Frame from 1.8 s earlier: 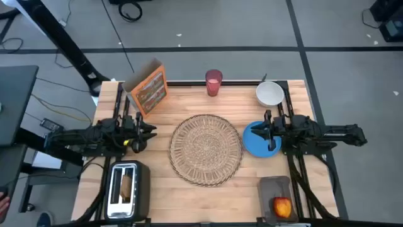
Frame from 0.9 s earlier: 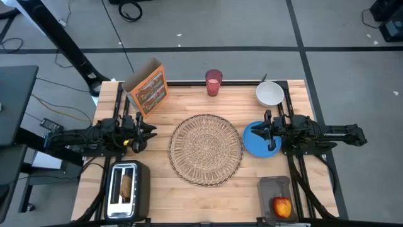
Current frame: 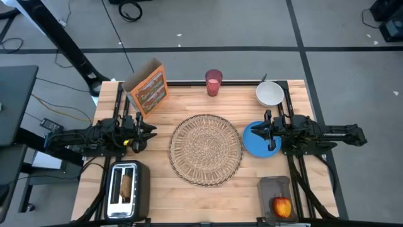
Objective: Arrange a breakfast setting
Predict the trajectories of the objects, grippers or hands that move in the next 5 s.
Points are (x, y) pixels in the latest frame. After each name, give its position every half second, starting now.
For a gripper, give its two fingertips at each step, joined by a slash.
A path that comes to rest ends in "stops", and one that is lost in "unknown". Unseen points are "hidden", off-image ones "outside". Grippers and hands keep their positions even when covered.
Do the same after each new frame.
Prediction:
white bowl: (269, 94) (269, 94) (269, 94) (269, 94) (269, 94) (269, 94) (269, 94) (269, 94) (277, 92) (258, 96) (229, 131)
robot's left gripper: (158, 129)/(157, 134) (158, 129)/(157, 134) (158, 128)/(157, 134) (158, 128)/(157, 134) (155, 125)/(154, 130) (155, 126)/(154, 129) (155, 126)/(154, 129) (155, 126)/(154, 130) (153, 131)/(151, 135) (150, 149)/(144, 153) (151, 178)/(146, 182)
robot's right gripper: (250, 130)/(250, 128) (250, 130)/(250, 128) (257, 113)/(257, 112) (253, 108)/(255, 107) (252, 104)/(259, 101) (256, 102)/(263, 99) (257, 104)/(260, 102) (258, 103)/(258, 102) (264, 101)/(264, 101) (252, 114)/(252, 114) (230, 150)/(230, 150)

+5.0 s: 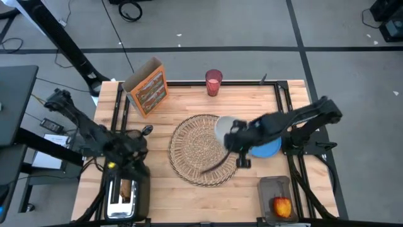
white bowl: (229, 131) (217, 137) (210, 140) stops
robot's left gripper: (151, 178)/(146, 182) (158, 163)/(158, 169) (157, 158)/(157, 163) (157, 158)/(157, 163) (157, 158)/(157, 163) (163, 164)/(163, 169) (170, 168)/(169, 174) (170, 168)/(169, 174) (173, 165)/(172, 171) stops
robot's right gripper: (230, 150)/(230, 150) (224, 160)/(224, 160) (214, 156)/(214, 155) (215, 154)/(214, 153) (214, 157)/(212, 151) (230, 149)/(232, 140) (253, 161)/(256, 153) (254, 160)/(258, 154) (250, 157)/(253, 152) stops

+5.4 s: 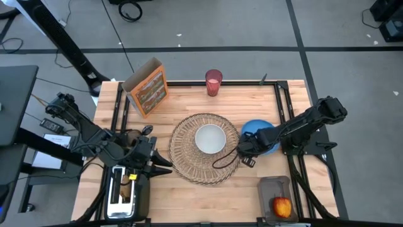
blue plate: (260, 137) (255, 123) (229, 121) (196, 144) (182, 169) (185, 168) stops
robot's left gripper: (173, 166)/(172, 172) (173, 166)/(172, 172) (172, 165)/(171, 170) (162, 148)/(160, 153) (160, 147)/(159, 152) (160, 147)/(159, 153) (161, 147)/(159, 152) (161, 145)/(160, 151) (164, 99)/(166, 103) (150, 70)/(158, 75) (152, 76)/(161, 81)
robot's right gripper: (251, 151)/(251, 151) (252, 140)/(252, 140) (238, 134)/(238, 133) (203, 166)/(203, 165) (198, 189)/(198, 189) (200, 181)/(200, 180) (200, 180)/(197, 178) (193, 181)/(189, 174) (198, 161)/(199, 150) (233, 139)/(236, 124) (263, 114)/(265, 99)

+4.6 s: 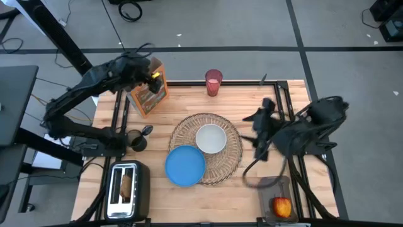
orange cereal box: (146, 88) (146, 88) (146, 88) (146, 88) (146, 88) (146, 88) (153, 91) (162, 94) (167, 100) (169, 89) (168, 83)
robot's left gripper: (150, 71)/(159, 76) (149, 77)/(158, 82) (152, 77)/(161, 81) (152, 68)/(162, 73) (145, 83)/(154, 88) (148, 88)/(148, 88) (149, 83)/(150, 83) (152, 90)/(152, 90) (154, 102)/(154, 102) (149, 92)/(149, 92) (142, 84)/(142, 84)
robot's right gripper: (240, 135)/(243, 120) (267, 111)/(268, 96) (270, 106)/(272, 91) (269, 104)/(271, 89) (270, 107)/(270, 92) (264, 115)/(263, 99) (253, 112)/(256, 94) (238, 110)/(241, 90) (208, 117)/(210, 100) (207, 115)/(209, 99) (213, 112)/(214, 98)

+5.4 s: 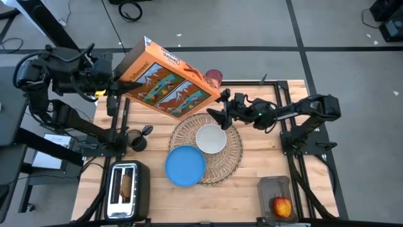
orange cereal box: (168, 79) (173, 78) (177, 77) (182, 75) (191, 78) (200, 80) (210, 83) (226, 89) (242, 98) (251, 95) (254, 100)
robot's left gripper: (142, 83)/(142, 83) (143, 84)/(143, 84) (147, 82)/(147, 82) (155, 80)/(155, 80) (155, 76)/(155, 82) (122, 62)/(120, 76) (128, 63)/(128, 76) (152, 72)/(154, 85) (177, 86)/(180, 97) (188, 95)/(191, 105) (190, 102)/(193, 112)
robot's right gripper: (207, 108)/(207, 94) (205, 102)/(204, 86) (205, 102)/(201, 84) (204, 98)/(200, 82) (202, 97)/(200, 84) (209, 100)/(204, 88) (234, 98)/(228, 88) (249, 102)/(242, 94) (266, 107)/(258, 100) (272, 106)/(266, 97) (276, 110)/(269, 102)

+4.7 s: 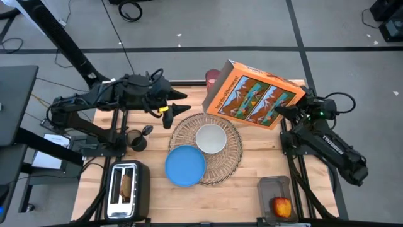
orange cereal box: (253, 95) (255, 103) (253, 111) (250, 115) (248, 118) stops
robot's left gripper: (188, 97)/(191, 107) (190, 102)/(194, 112) (190, 101)/(193, 111) (193, 102)/(196, 112) (194, 103)/(197, 112) (197, 112)/(201, 121) (203, 119)/(207, 128) (201, 120)/(205, 129) (200, 121)/(203, 130) (198, 121)/(202, 130) (197, 118)/(202, 127)
robot's right gripper: (274, 106)/(268, 98) (276, 112)/(270, 104) (273, 117)/(267, 110) (269, 120)/(264, 114) (267, 123)/(263, 117) (265, 122)/(262, 116) (265, 122)/(262, 116) (265, 124)/(263, 118) (264, 124)/(262, 117) (264, 124)/(262, 117) (267, 125)/(265, 118)

